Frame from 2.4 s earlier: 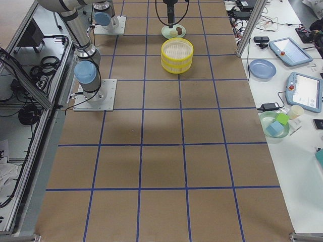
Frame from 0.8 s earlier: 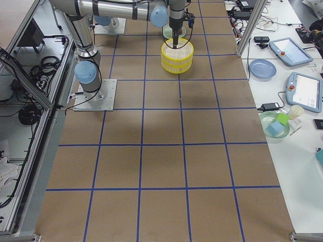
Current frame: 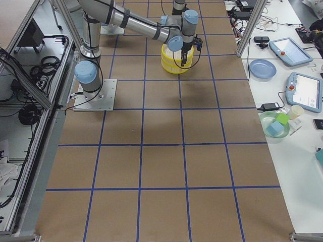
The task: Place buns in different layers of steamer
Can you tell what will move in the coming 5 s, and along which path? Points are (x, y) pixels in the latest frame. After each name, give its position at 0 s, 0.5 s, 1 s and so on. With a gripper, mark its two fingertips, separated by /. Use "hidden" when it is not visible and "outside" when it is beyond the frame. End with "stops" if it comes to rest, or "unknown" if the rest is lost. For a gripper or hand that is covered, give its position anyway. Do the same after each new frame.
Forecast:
yellow steamer layer with slatted floor: (177, 52) (182, 52) (184, 52) (185, 51) (186, 52) (185, 54) (185, 56) (185, 55) (186, 55) (185, 53) (184, 50)
robot's left gripper: (172, 26)/(174, 32) (172, 29)/(174, 35) (172, 31)/(173, 35) (178, 27)/(178, 28) (185, 24)/(185, 24) (184, 34)/(184, 35) (179, 47)/(179, 47) (176, 49)/(177, 52) (177, 45)/(179, 50) (181, 32)/(182, 38) (183, 20)/(183, 26)
robot's right gripper: (182, 60)/(182, 66) (182, 62)/(182, 63) (181, 55)/(181, 56) (184, 58)/(184, 59) (186, 69)/(186, 70) (185, 70)/(185, 71) (185, 70)/(185, 71) (185, 70)/(185, 71) (185, 70)/(185, 71) (185, 65)/(185, 66) (183, 60)/(183, 61)

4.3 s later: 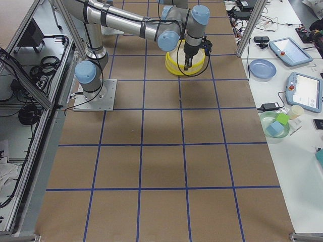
brown bun: hidden hidden hidden hidden hidden hidden hidden (187, 25) (184, 33) (181, 42) (179, 46)
robot's left gripper: (180, 36)/(182, 43) (183, 23)/(183, 29) (180, 21)/(180, 27) (177, 25)/(178, 30) (177, 29)/(177, 31) (178, 29)/(178, 29) (183, 24)/(183, 24) (187, 23)/(187, 24) (183, 31)/(183, 32) (178, 38)/(178, 39) (176, 39)/(177, 42)
robot's right gripper: (186, 68)/(186, 69) (184, 61)/(184, 62) (182, 61)/(182, 62) (182, 63)/(182, 64) (181, 63)/(181, 64) (180, 60)/(181, 63) (182, 37)/(183, 47) (177, 25)/(177, 35) (177, 25)/(177, 35) (181, 26)/(181, 36) (181, 26)/(181, 36)

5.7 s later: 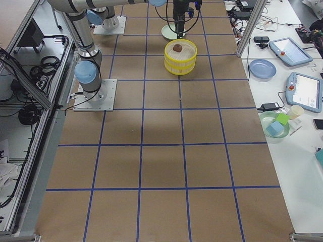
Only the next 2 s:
robot's left gripper: (177, 33)/(178, 39) (180, 21)/(181, 26) (179, 3)/(181, 8) outside outside

